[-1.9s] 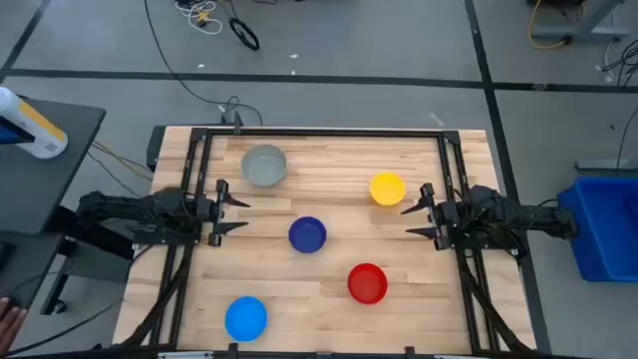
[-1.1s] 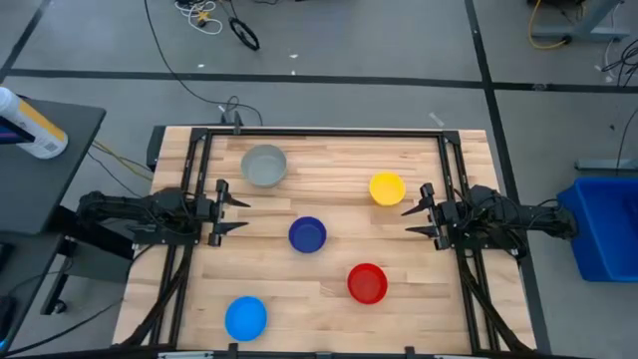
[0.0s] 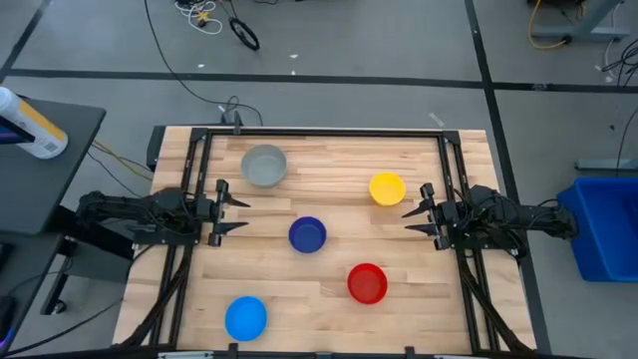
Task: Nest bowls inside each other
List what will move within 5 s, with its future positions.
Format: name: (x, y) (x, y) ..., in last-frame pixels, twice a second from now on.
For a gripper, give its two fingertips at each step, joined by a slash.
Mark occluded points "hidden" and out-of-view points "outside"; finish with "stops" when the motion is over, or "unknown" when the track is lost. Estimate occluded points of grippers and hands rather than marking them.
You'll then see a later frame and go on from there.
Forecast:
robot's left gripper: (250, 207)/(249, 223) (250, 207)/(249, 223) (250, 207)/(249, 223) (250, 207)/(249, 223) (250, 207)/(248, 222) (250, 200)/(250, 215) (255, 196)/(257, 211) (259, 194)/(260, 209) stops
robot's right gripper: (404, 227)/(402, 217) (404, 226)/(402, 217) (402, 218)/(401, 207) (402, 218)/(401, 205) (403, 217)/(401, 203) (395, 210)/(396, 200) (379, 212)/(380, 201) (360, 213)/(362, 201) (341, 232)/(340, 219) (334, 239)/(332, 226) (332, 233)/(331, 220)

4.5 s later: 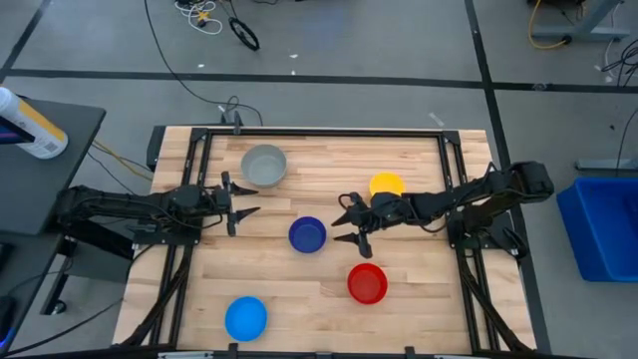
robot's right gripper: (334, 239)/(332, 226) (332, 233)/(331, 220) (334, 200)/(338, 186) (331, 211)/(331, 198) (322, 227)/(322, 216) (310, 231)/(310, 219) (313, 223)/(314, 211) (315, 224)/(316, 213) (315, 225)/(317, 215) stops

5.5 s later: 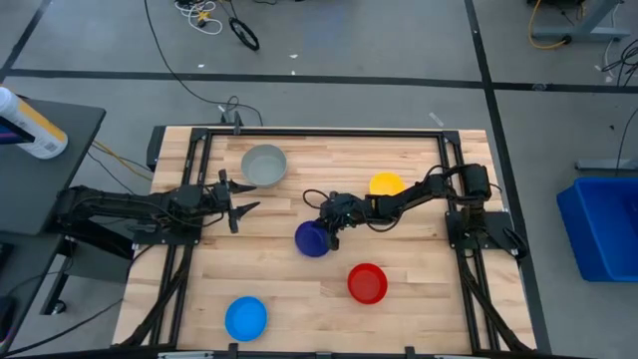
dark blue bowl: (313, 238) (297, 221) (289, 198) (280, 183) (271, 169) (263, 157) (262, 157) (262, 157) (261, 158) (263, 162) (264, 167)
robot's left gripper: (256, 188)/(260, 202) (253, 183)/(258, 197) (236, 161)/(245, 173) (232, 165)/(239, 179) stops
robot's right gripper: (313, 224)/(313, 224) (294, 200)/(294, 200) (293, 184)/(293, 184) (278, 166)/(278, 166) (267, 145)/(267, 145) (266, 141)/(266, 141) (266, 147)/(266, 147) (268, 147)/(269, 147) (269, 147)/(269, 147) (271, 154)/(271, 154) (272, 154)/(272, 154)

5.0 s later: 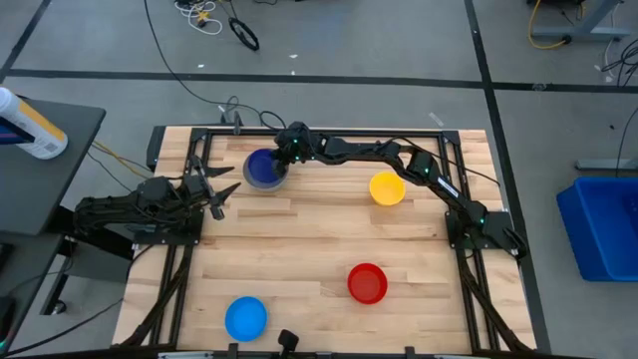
yellow bowl: (387, 188) (387, 188) (387, 188) (387, 188) (387, 188) (387, 188) (387, 188) (387, 188) (386, 188) (378, 185) (370, 181)
robot's right gripper: (272, 154)/(272, 154) (267, 162)/(271, 155) (266, 162)/(271, 155) (259, 170)/(263, 162) (269, 173)/(274, 161) (328, 179)/(336, 168) (362, 193)/(371, 183) (371, 200)/(381, 190) (372, 202)/(381, 193) (370, 202)/(379, 194) (371, 199)/(371, 198)

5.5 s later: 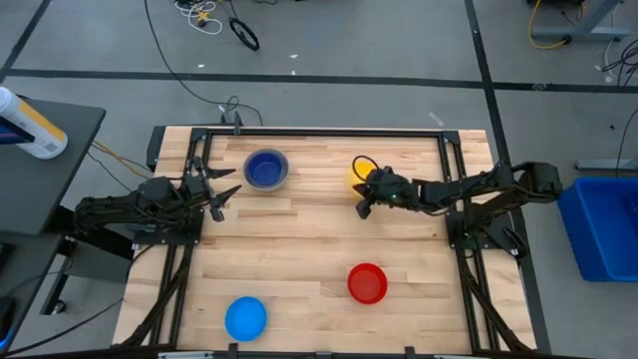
yellow bowl: (363, 177) (322, 163) (288, 157) (270, 158) (268, 160) (268, 162) (267, 164) stops
robot's right gripper: (354, 186)/(354, 186) (321, 175)/(321, 175) (283, 167)/(283, 167) (263, 167)/(263, 167) (266, 166)/(266, 166) (267, 169)/(267, 168) (266, 175)/(269, 166) (264, 191)/(265, 182) (287, 198)/(290, 187) (319, 247)/(321, 234) (346, 262)/(351, 250)

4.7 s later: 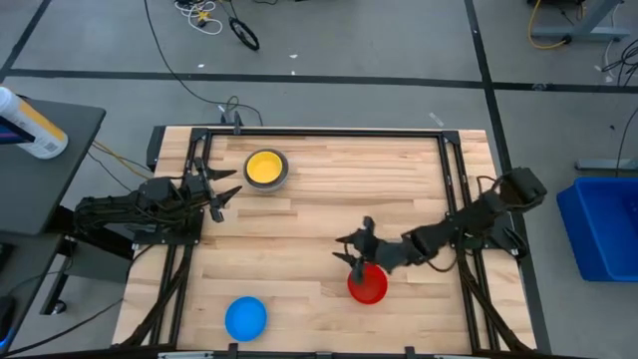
red bowl: (367, 283) (367, 283) (367, 283) (367, 283) (367, 283) (364, 289) (350, 267) (328, 226) (302, 190) (264, 175) (259, 161)
robot's right gripper: (333, 252)/(337, 239) (356, 262)/(362, 250) (369, 267)/(375, 256) (373, 267)/(380, 257) (369, 273)/(375, 263) (362, 276)/(364, 271) (358, 263)/(358, 263) (326, 216)/(326, 216) (301, 174)/(301, 174) (266, 160)/(266, 160) (265, 149)/(265, 149)

